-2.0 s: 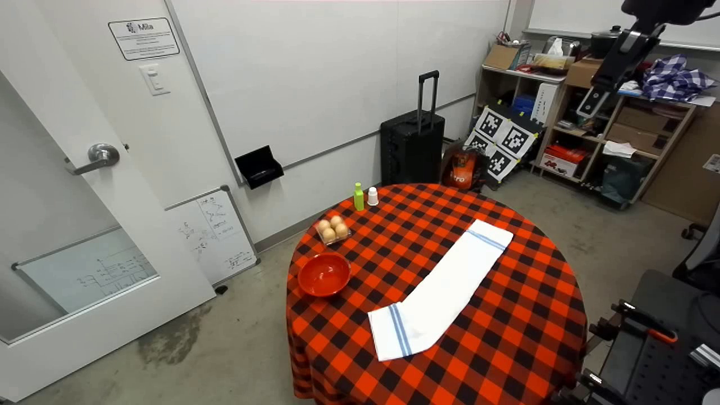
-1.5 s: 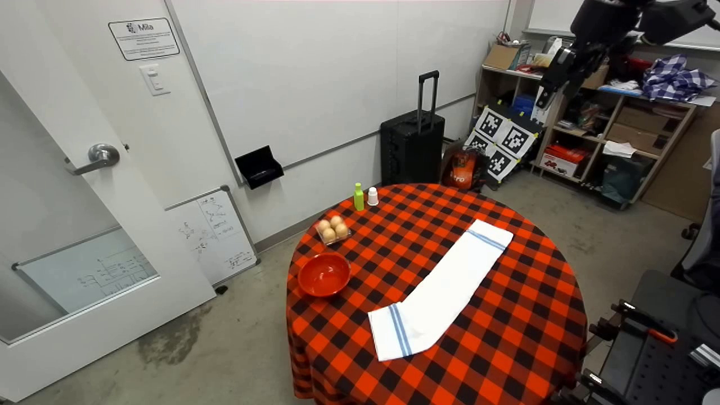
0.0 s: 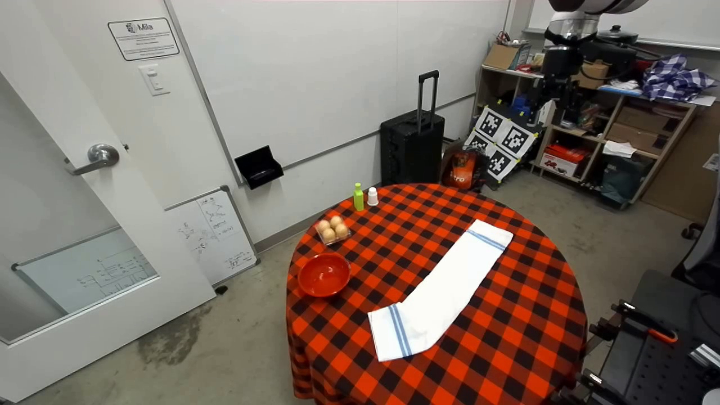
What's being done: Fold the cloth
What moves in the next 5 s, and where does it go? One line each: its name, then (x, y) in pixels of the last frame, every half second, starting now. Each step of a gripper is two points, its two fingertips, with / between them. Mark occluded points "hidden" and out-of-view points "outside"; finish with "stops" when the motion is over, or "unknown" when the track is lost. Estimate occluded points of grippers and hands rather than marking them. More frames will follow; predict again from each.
gripper: (557, 125)/(534, 127) (545, 133)/(521, 136) (530, 147)/(506, 151) (529, 165)/(504, 167) (528, 177)/(503, 180) (520, 183)/(496, 184) (510, 190)/(487, 191) (511, 206)/(488, 208) (515, 216)/(493, 218) (519, 218)/(498, 220) (521, 222)/(499, 224)

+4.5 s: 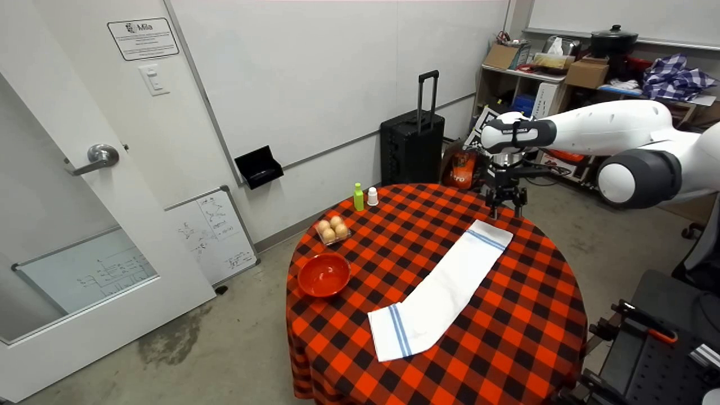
gripper: (519, 218)/(497, 220) (521, 222)/(499, 224) (521, 222)/(499, 224) (514, 218)/(492, 220) (512, 221)/(490, 223) (511, 230)/(488, 231) (510, 233)/(487, 235) (507, 235)/(492, 237) (501, 235)/(496, 236) (512, 232)/(495, 234) (517, 231)/(498, 233)

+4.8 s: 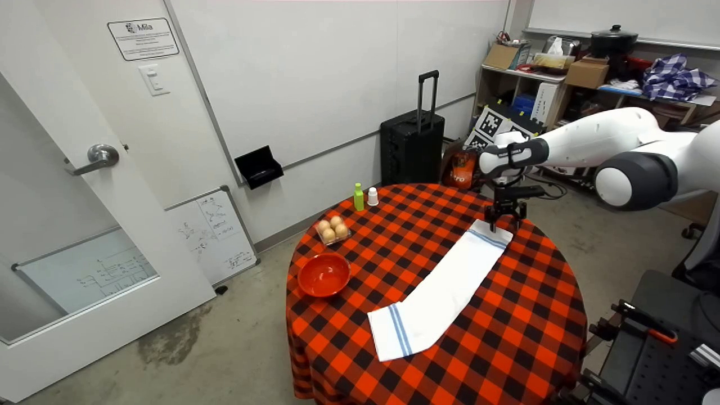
white towel with blue stripes: (440, 295) (441, 295) (442, 294) (443, 292) (443, 289) (444, 286) (447, 278) (450, 267) (454, 255) (458, 243) (465, 222)
gripper: (517, 230)/(496, 232) (513, 233)/(502, 234) (508, 233)/(506, 234) (508, 227)/(506, 227) (507, 219)/(504, 219) (504, 213)/(502, 213) (502, 201)/(500, 201) (502, 184)/(500, 184) (503, 174)/(501, 174) (503, 162)/(501, 162) (506, 143)/(504, 143)

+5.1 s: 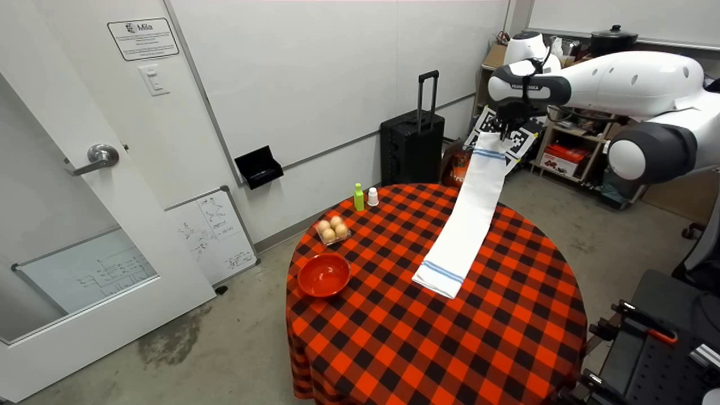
white towel with blue stripes: (466, 219) (474, 195) (477, 185) (473, 189) (470, 196) (467, 198) (464, 201) (460, 204) (454, 210) (449, 217) (445, 227)
gripper: (507, 139)/(505, 139) (512, 114)/(510, 114) (509, 103)/(507, 103) (495, 114)/(493, 114) (484, 127)/(481, 128) (474, 132)/(472, 133) (468, 140)/(466, 141) (460, 150)/(458, 151) (450, 162)/(448, 163) (446, 177)/(444, 178) (443, 198)/(441, 198)

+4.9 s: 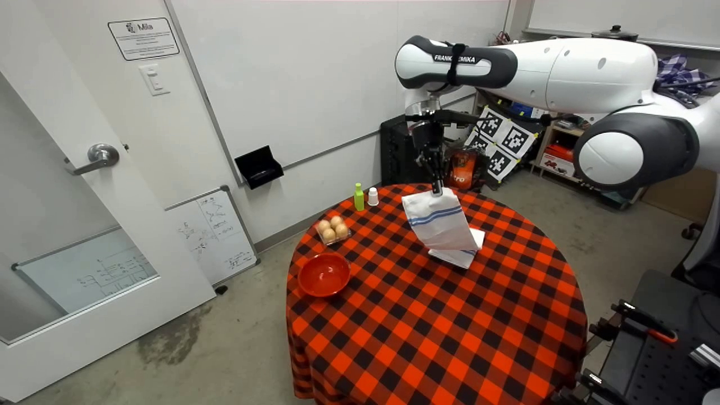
white towel with blue stripes: (446, 226) (442, 233) (442, 230) (448, 225) (453, 224) (455, 226) (457, 231) (460, 232) (462, 234) (460, 237) (458, 241)
gripper: (443, 195)/(441, 196) (439, 208)/(437, 208) (435, 199)/(433, 198) (443, 184)/(441, 183) (446, 175)/(444, 174) (454, 176)/(452, 174) (465, 204)/(463, 203) (482, 209)/(480, 209) (491, 199)/(489, 199) (480, 206)/(478, 207) (468, 214)/(467, 215)

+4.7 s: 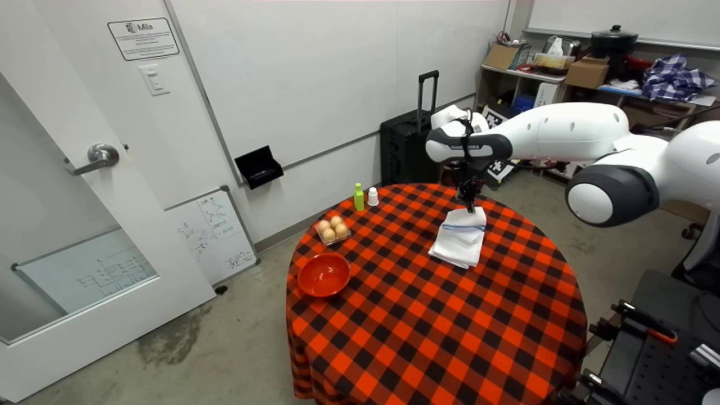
gripper: (476, 210)/(475, 212) (465, 215)/(464, 216) (462, 226)/(462, 228) (465, 196)/(464, 198) (472, 182)/(470, 183) (473, 202)/(471, 203) (460, 216)/(459, 217) (454, 216)/(453, 217) (469, 215)/(468, 216) (478, 219)/(477, 220) (465, 239)/(462, 241)

